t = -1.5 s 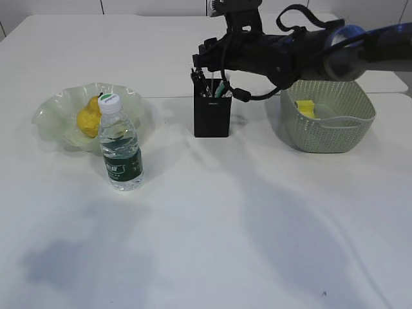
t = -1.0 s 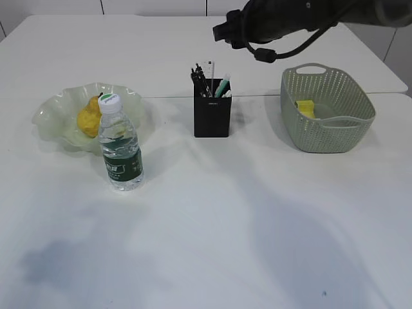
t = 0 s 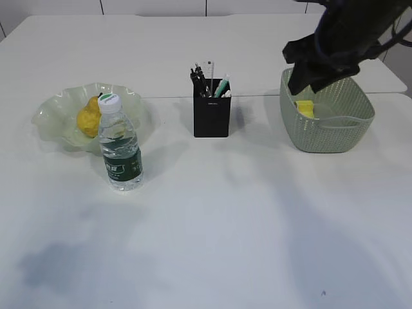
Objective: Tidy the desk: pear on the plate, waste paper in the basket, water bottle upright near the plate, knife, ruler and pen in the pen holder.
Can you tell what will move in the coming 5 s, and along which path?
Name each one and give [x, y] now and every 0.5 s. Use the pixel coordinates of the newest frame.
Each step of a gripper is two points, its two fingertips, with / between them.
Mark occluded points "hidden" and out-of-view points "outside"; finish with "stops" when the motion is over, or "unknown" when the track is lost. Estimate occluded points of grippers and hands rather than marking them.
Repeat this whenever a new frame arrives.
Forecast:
robot's right gripper: [296, 89]/[314, 87] [366, 113]/[388, 112] [405, 116]/outside outside outside outside stops

